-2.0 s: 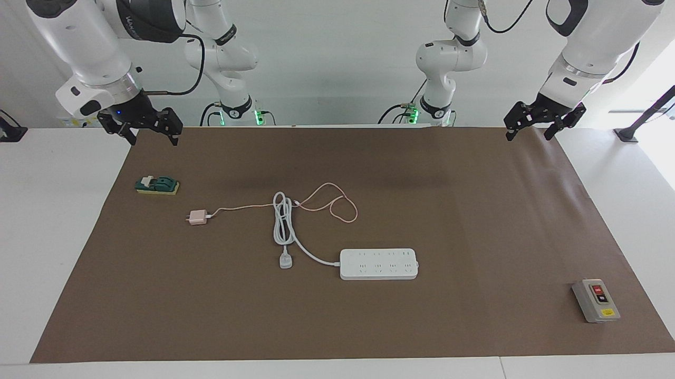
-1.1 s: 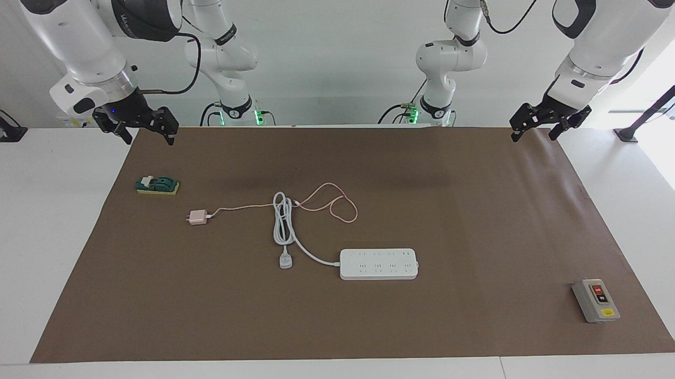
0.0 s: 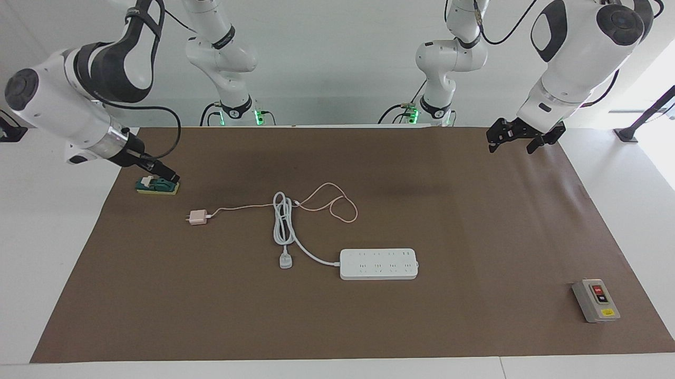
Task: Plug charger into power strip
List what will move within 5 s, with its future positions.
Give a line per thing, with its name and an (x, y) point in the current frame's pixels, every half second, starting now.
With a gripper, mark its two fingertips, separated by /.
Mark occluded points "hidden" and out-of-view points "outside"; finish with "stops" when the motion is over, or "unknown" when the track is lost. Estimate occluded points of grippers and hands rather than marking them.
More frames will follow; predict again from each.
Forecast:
pink charger: (197, 217) (197, 217) (197, 217) (197, 217) (197, 217) (197, 217) (198, 217) (206, 219) (231, 212) (279, 202) (330, 197)
robot's left gripper: (494, 149)/(529, 149) (474, 147)/(507, 152) (445, 144)/(468, 157) (430, 157)/(440, 174) (410, 175)/(411, 192) (409, 166)/(404, 186) (406, 173)/(401, 190) (402, 177)/(396, 195) (392, 178)/(388, 195) stops
robot's right gripper: (153, 167)/(176, 179) (178, 184)/(186, 204) (186, 197)/(187, 220) (192, 203)/(189, 226) (199, 206)/(196, 229) (199, 209)/(196, 231) (203, 215)/(201, 227) (207, 217)/(206, 229) (231, 209)/(231, 222) (281, 199)/(282, 213) (330, 194)/(331, 208)

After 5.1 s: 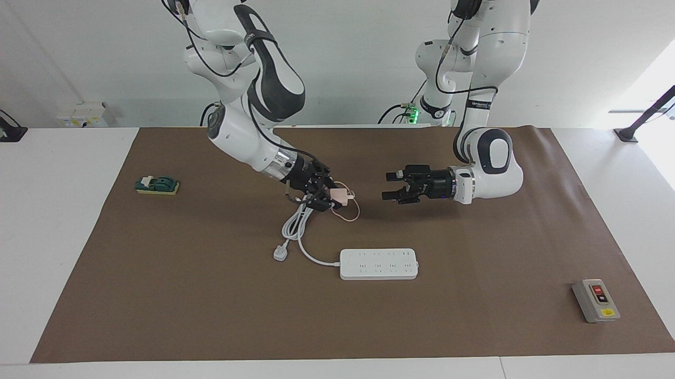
pink charger: (339, 196) (365, 186) (379, 185) (386, 186) (387, 187) (387, 187) (387, 187) (394, 189) (427, 181) (460, 168) (484, 163)
robot's left gripper: (389, 179)/(385, 196) (392, 178)/(388, 197) (393, 178)/(389, 197) (393, 178)/(388, 196) (390, 179)/(387, 195) (387, 185)/(385, 192) (387, 185)/(386, 192) (394, 187)/(393, 194) (433, 176)/(437, 182) (458, 166)/(465, 168) (481, 159)/(490, 161)
robot's right gripper: (338, 192)/(339, 206) (365, 183)/(366, 196) (377, 182)/(379, 195) (384, 184)/(386, 197) (384, 184)/(387, 197) (385, 183)/(387, 197) (380, 179)/(383, 203) (361, 189)/(359, 216) (312, 192)/(307, 222) (270, 185)/(272, 212) (245, 179)/(254, 201)

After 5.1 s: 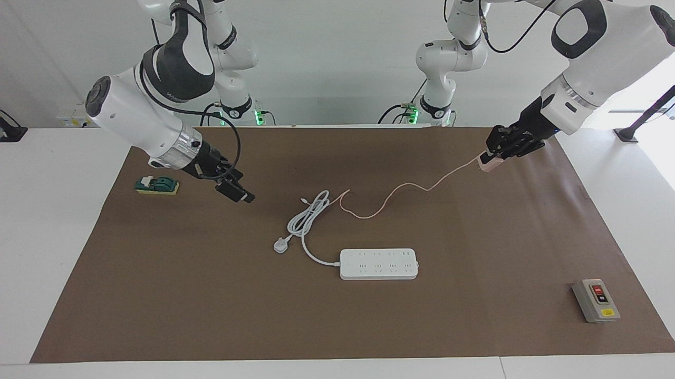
pink charger: (488, 162) (495, 162) (489, 181) (464, 209) (439, 229) (419, 244) (411, 250) stops
robot's left gripper: (484, 160)/(494, 161) (491, 161)/(500, 160) (495, 182)/(502, 179) (468, 213)/(470, 205) (439, 239)/(437, 229) (421, 251)/(419, 241) (417, 256)/(414, 246) (414, 256)/(412, 246) stops
robot's right gripper: (241, 178)/(252, 198) (214, 172)/(236, 184) (180, 171)/(213, 172) (158, 147)/(195, 146) (150, 135)/(189, 133) (146, 134)/(185, 132) stops

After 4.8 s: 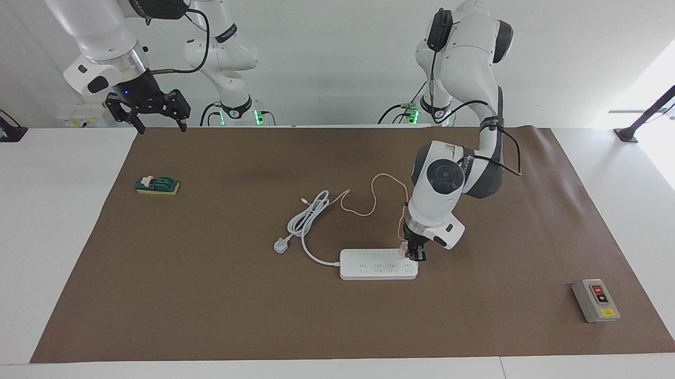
robot's left gripper: (410, 255)/(408, 245) (410, 255)/(408, 245) (411, 254)/(409, 245) (411, 254)/(409, 244) (410, 256)/(408, 246) (410, 255)/(409, 246) (446, 252)/(438, 224) (489, 229)/(485, 199) (539, 197)/(546, 171) (552, 164)/(576, 149) (530, 155)/(558, 145)

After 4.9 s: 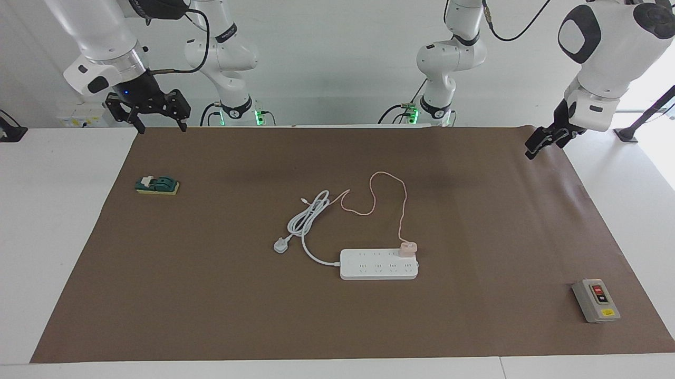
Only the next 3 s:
robot's left gripper: (531, 155)/(559, 144) (524, 152)/(557, 149) (523, 151)/(556, 148) (524, 151)/(558, 148) (526, 152)/(559, 149) (525, 156)/(558, 154) (513, 159)/(548, 158)

